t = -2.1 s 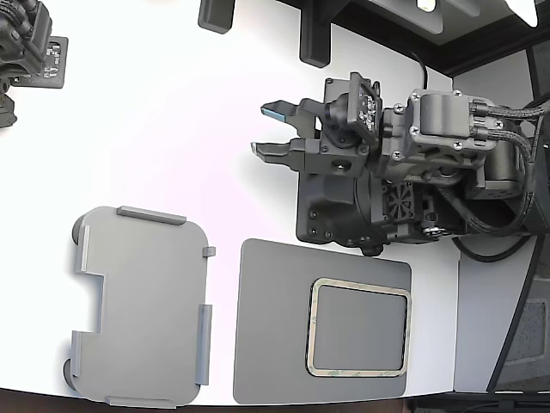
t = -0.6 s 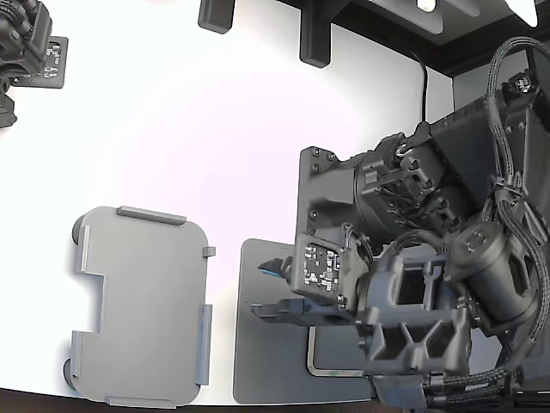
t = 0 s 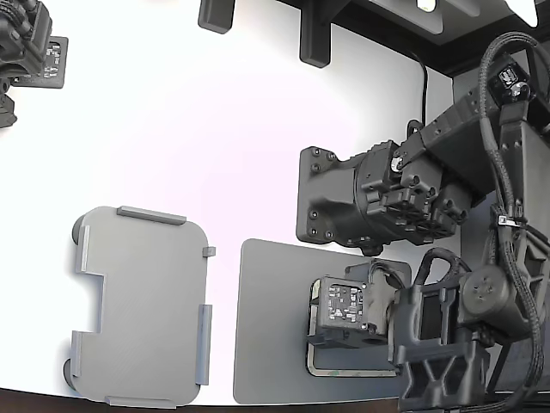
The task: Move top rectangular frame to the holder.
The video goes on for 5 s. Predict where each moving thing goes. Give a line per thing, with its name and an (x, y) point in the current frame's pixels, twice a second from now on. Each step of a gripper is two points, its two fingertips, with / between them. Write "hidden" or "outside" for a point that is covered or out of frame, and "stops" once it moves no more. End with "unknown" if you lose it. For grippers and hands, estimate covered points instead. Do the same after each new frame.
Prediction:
beige rectangular frame: (360, 330) (360, 330) (360, 330) (360, 330) (360, 330) (360, 330) (360, 333) (358, 338) (356, 348) (268, 332) (179, 316)
right gripper: (316, 305)/(308, 339) (332, 295)/(325, 326) (348, 285)/(341, 313) (358, 278)/(352, 304) (360, 277)/(354, 302) (359, 281)/(356, 296) (358, 287)/(357, 293) (360, 291)/(359, 297) (363, 298)/(362, 304) (295, 288)/(293, 294) (227, 279)/(224, 284)

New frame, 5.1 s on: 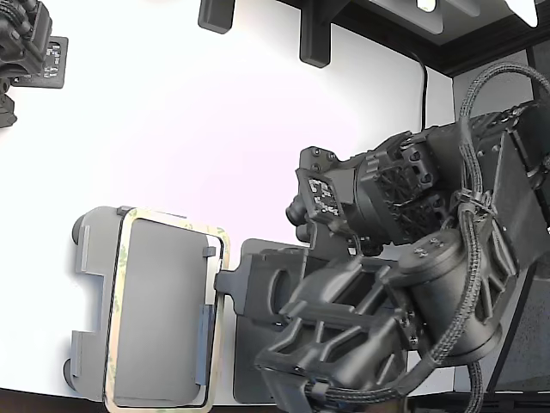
beige rectangular frame: (168, 314) (162, 314) (155, 313) (152, 311) (152, 308) (150, 308) (147, 308) (145, 309) stops
right gripper: (218, 278)/(215, 282) (211, 277)/(208, 281) (204, 277)/(200, 280) (199, 275)/(195, 278) (200, 271)/(195, 276) (201, 264)/(194, 271) (202, 214)/(191, 231) (203, 165)/(188, 190) (212, 130)/(196, 162) (237, 121)/(225, 157) (258, 114)/(251, 153)

